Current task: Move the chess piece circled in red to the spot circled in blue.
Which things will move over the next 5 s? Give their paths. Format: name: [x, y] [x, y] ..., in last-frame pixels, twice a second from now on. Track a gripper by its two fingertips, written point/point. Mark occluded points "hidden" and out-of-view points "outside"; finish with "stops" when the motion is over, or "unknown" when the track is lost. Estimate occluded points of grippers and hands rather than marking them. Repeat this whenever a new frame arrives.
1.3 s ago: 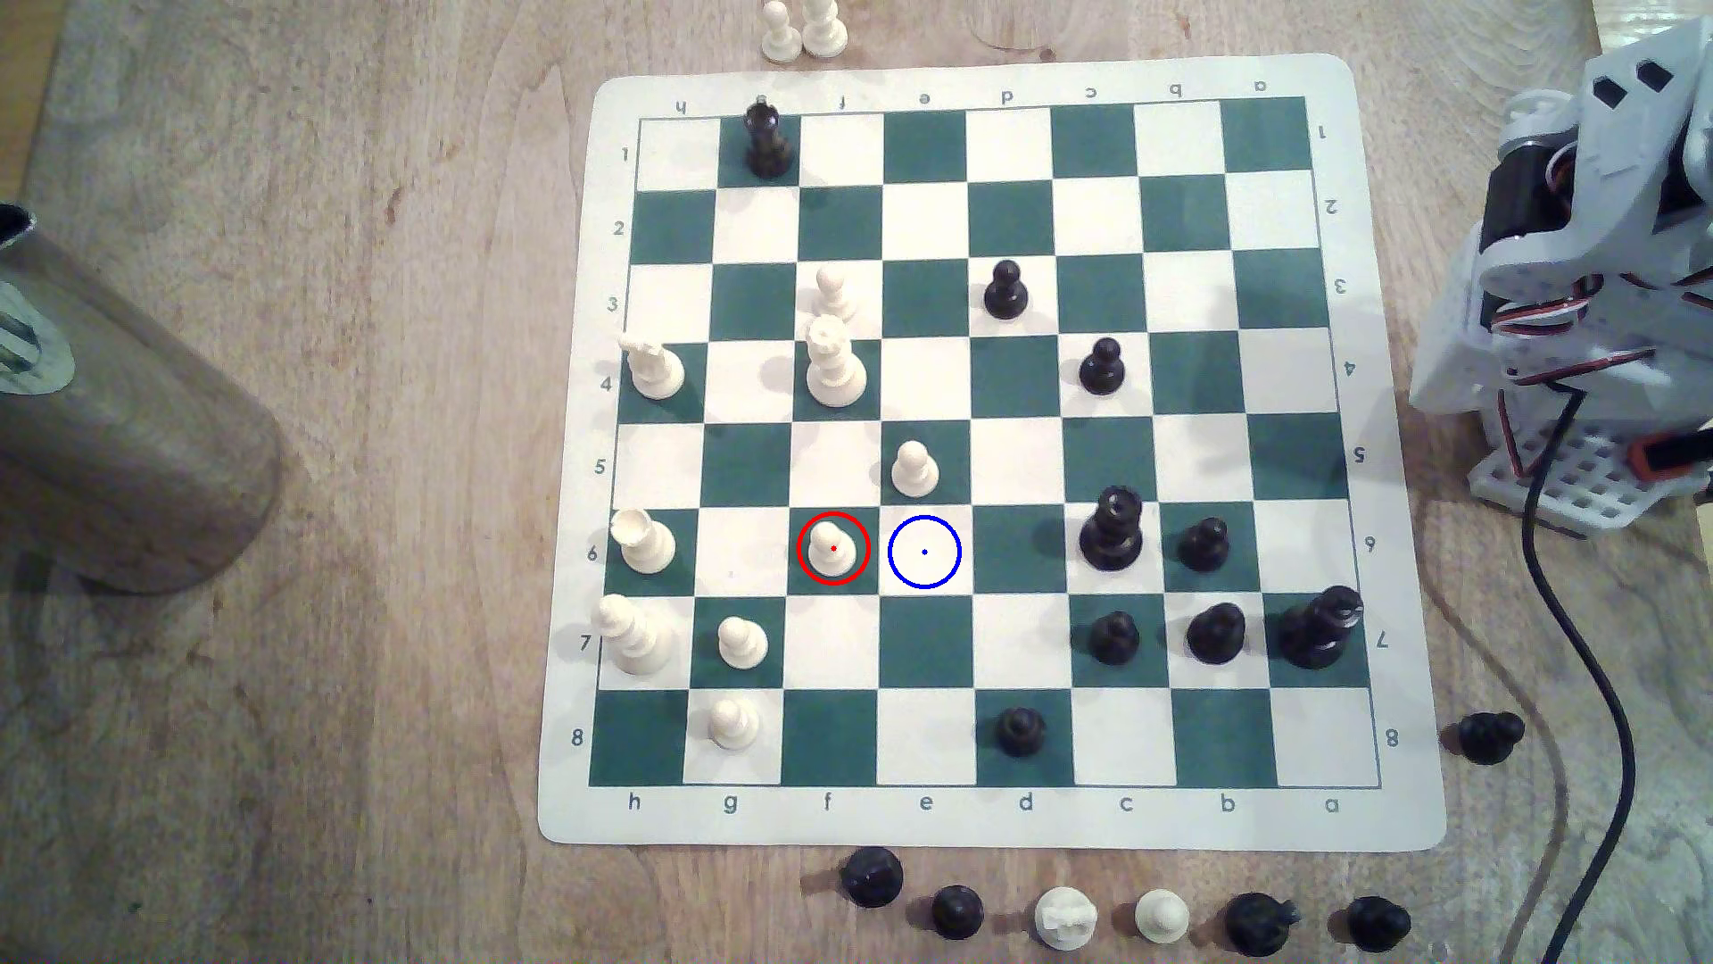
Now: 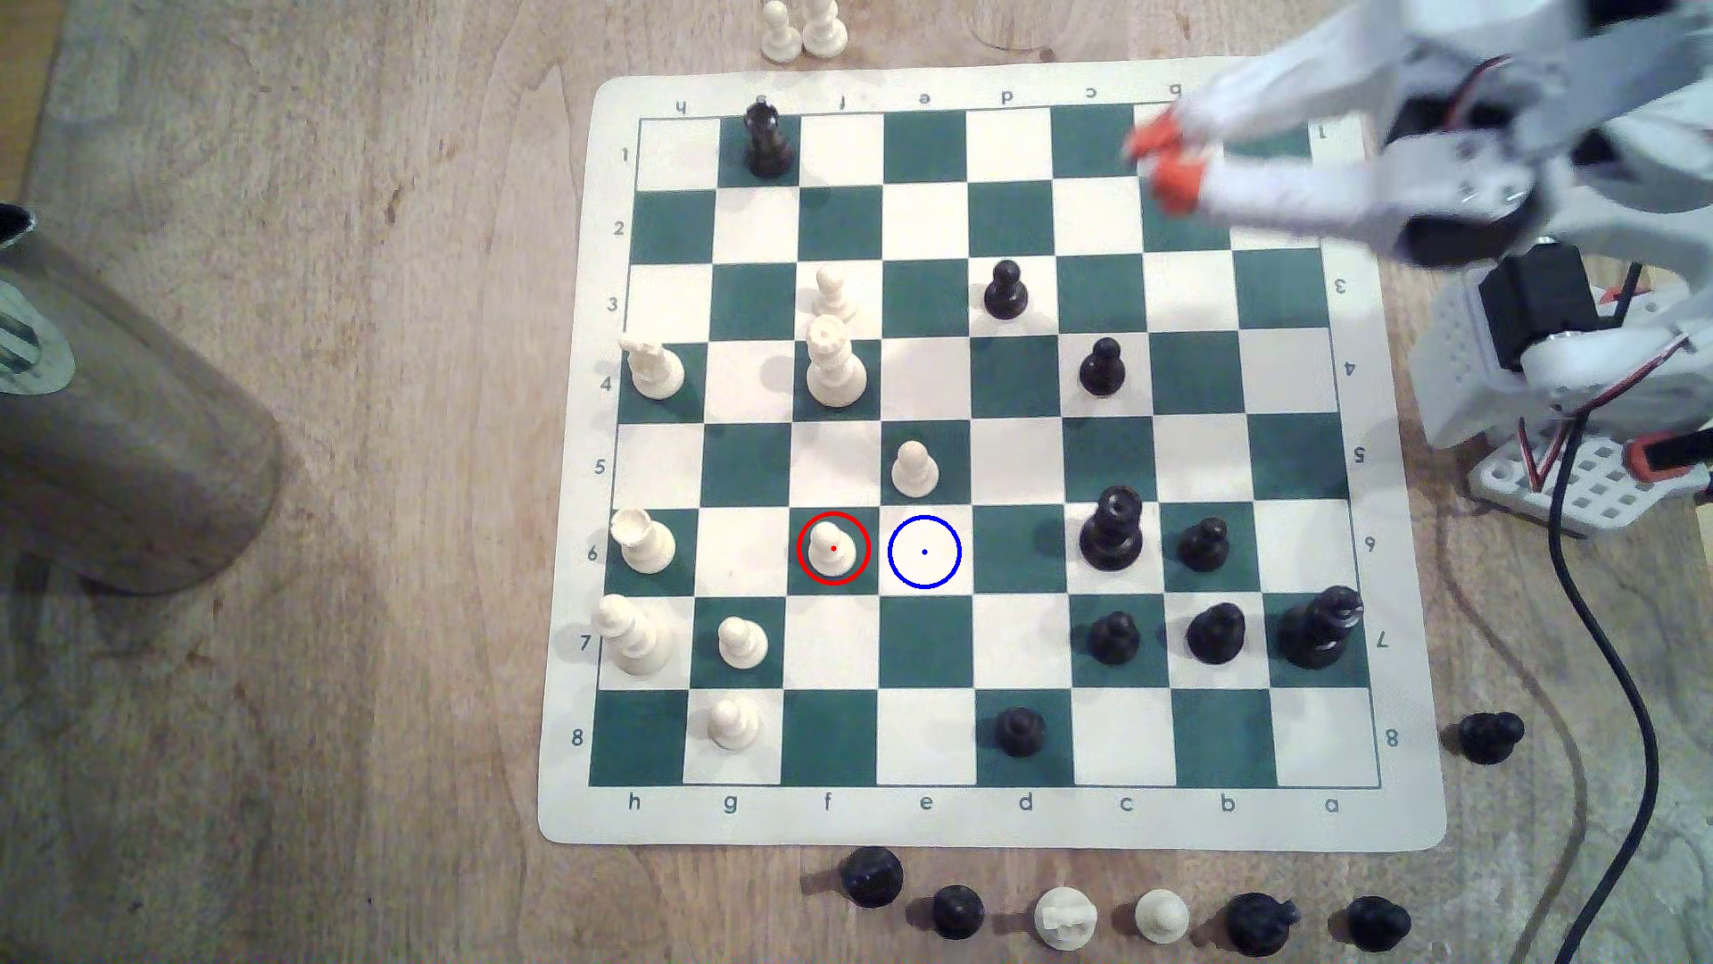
white pawn: [832, 549] [832, 549] [832, 549] [832, 549] [832, 549] [832, 549] [832, 549] [832, 549] [824, 522] [865, 482] [921, 528]
gripper: [1114, 242]/[1113, 241] [962, 442]/[962, 442] [876, 541]/[875, 524] [839, 552]/[841, 525] [803, 560]/[805, 533] [807, 552]/[810, 525] [818, 560]/[820, 536] [819, 569]/[821, 554] [794, 539]/[795, 524] [852, 504]/[852, 489] [898, 549]/[897, 534]

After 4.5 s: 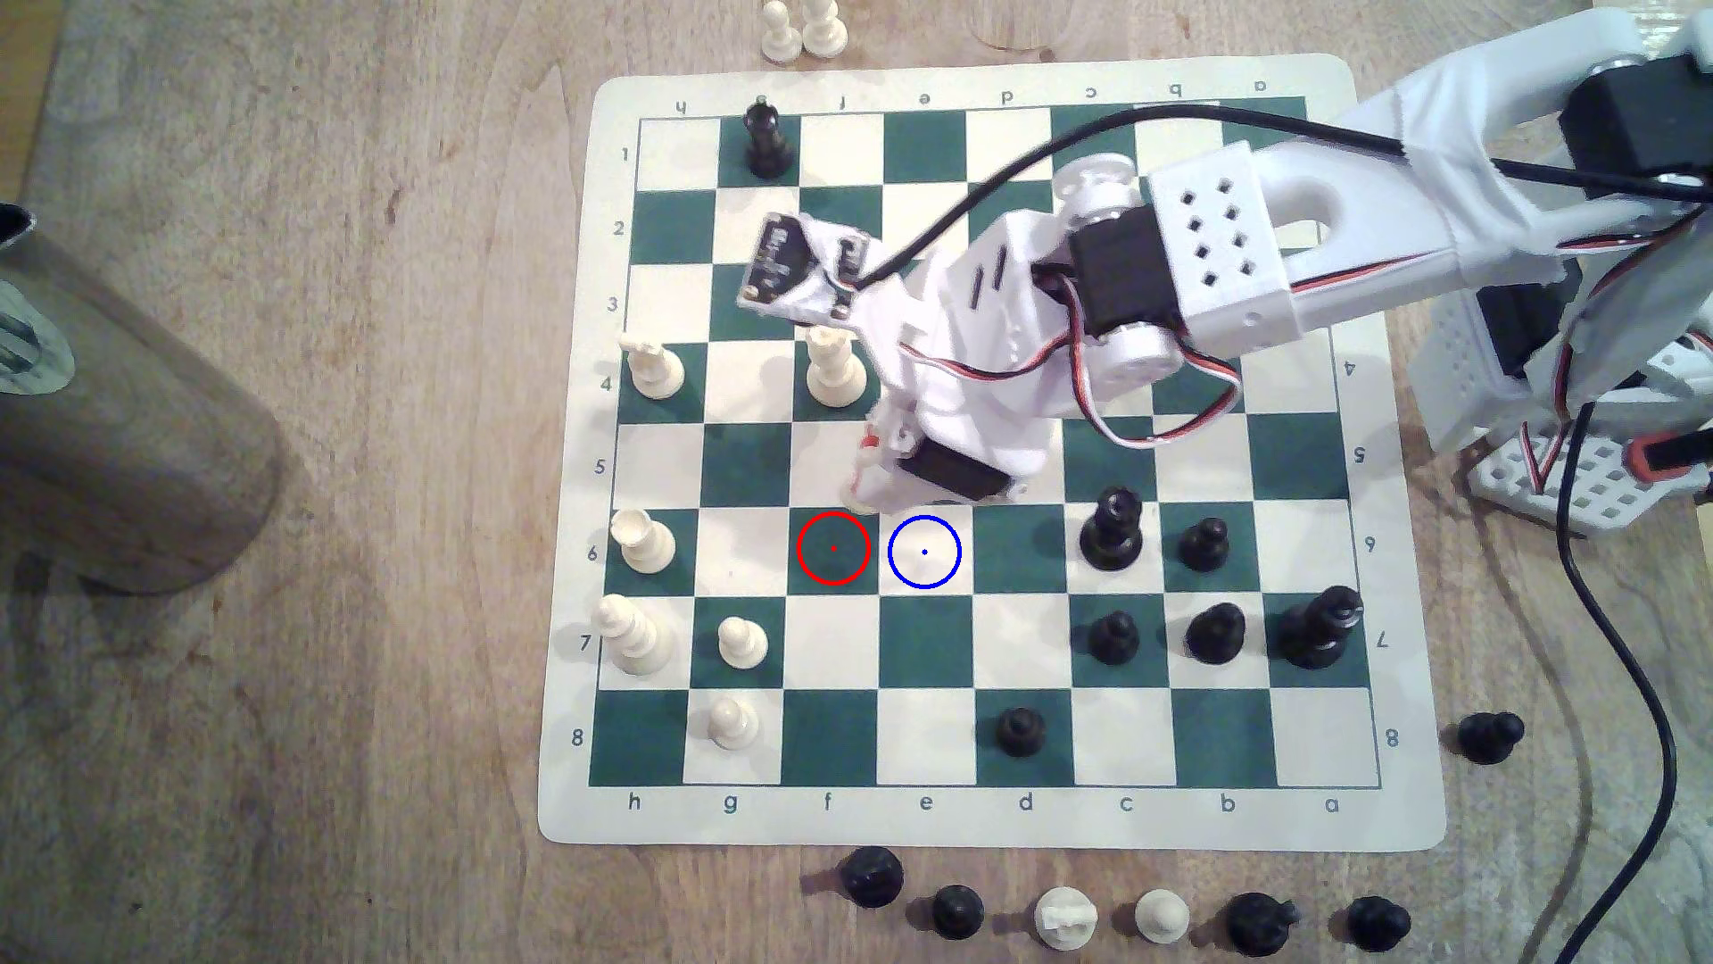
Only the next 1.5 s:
white pawn: [865, 482] [921, 528] [925, 539] [929, 549]
gripper: [852, 504]/[852, 489] [898, 549]/[897, 534] [919, 564]/[917, 549] [919, 569]/[917, 555]

